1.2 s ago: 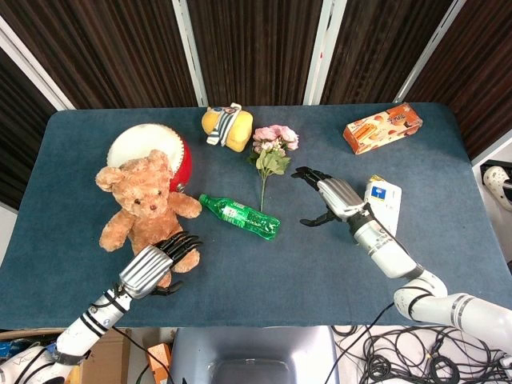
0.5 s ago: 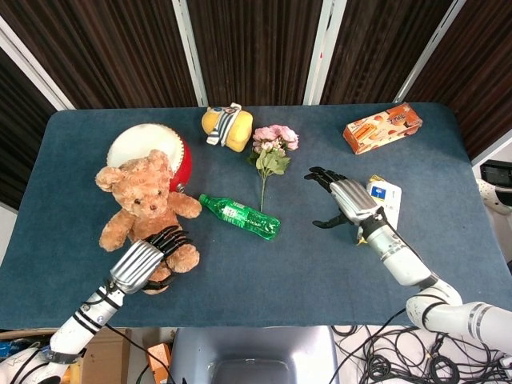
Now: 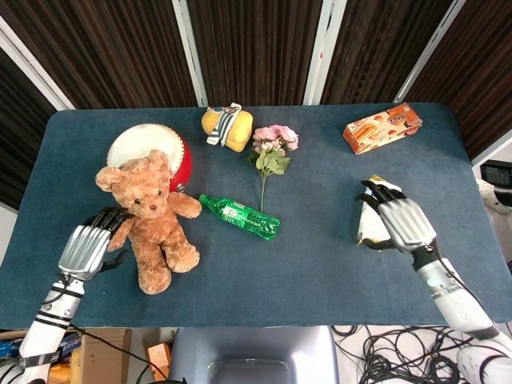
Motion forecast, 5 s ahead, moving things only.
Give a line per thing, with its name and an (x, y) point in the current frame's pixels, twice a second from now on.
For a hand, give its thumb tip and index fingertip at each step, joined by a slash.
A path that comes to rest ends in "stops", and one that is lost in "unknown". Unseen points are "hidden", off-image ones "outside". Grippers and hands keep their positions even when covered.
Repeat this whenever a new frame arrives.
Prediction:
left robot hand: (127, 251)/(134, 216) (85, 247)/(79, 219) (83, 250)/(75, 224) (91, 252)/(82, 228) (102, 255)/(94, 231) (109, 255)/(101, 230) (108, 250)/(99, 228) (104, 245)/(95, 234) stops
right robot hand: (363, 241)/(357, 198) (438, 274)/(443, 224) (434, 285)/(438, 236) (430, 289)/(432, 241) (427, 291)/(429, 244) (425, 291)/(427, 245) stops

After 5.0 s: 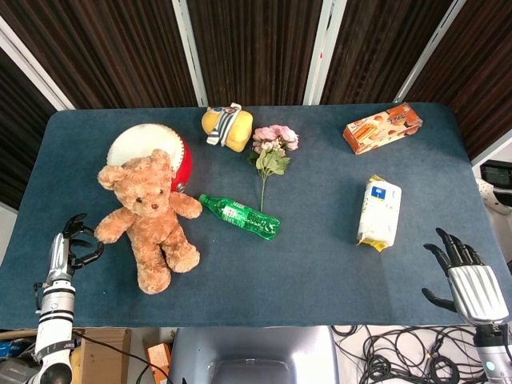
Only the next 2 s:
left robot hand: (102, 242)/(94, 232) (104, 246)/(96, 235) (112, 262)/(107, 242) (59, 250)/(46, 206) (60, 266)/(62, 223)

